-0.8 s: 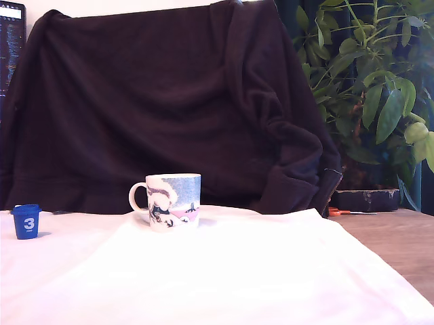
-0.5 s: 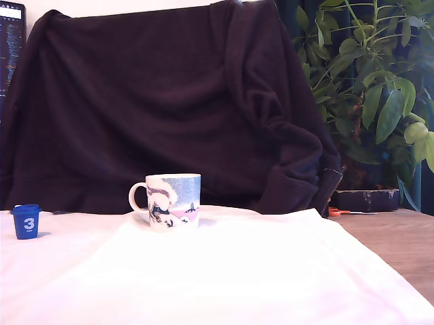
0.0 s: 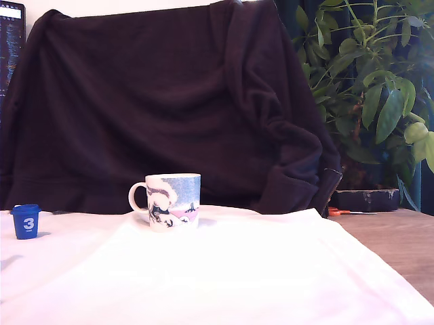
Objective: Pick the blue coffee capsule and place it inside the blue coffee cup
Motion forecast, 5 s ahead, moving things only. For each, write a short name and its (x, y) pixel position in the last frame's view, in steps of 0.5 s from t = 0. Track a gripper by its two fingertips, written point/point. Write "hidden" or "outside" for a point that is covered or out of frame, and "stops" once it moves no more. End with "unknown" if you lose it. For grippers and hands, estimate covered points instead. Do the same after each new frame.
blue coffee capsule: (26, 221) (26, 221) (26, 221) (26, 221) (26, 221) (26, 221) hidden (81, 152) (118, 146) hidden hidden
gripper: outside outside outside/(17, 191) outside/(42, 216) (4, 222)/(51, 218) (14, 231)/(49, 229) (16, 230)/(32, 230) (51, 183)/(64, 181) (134, 148)/(144, 145) (161, 161)/(172, 157) (158, 171)/(170, 167)

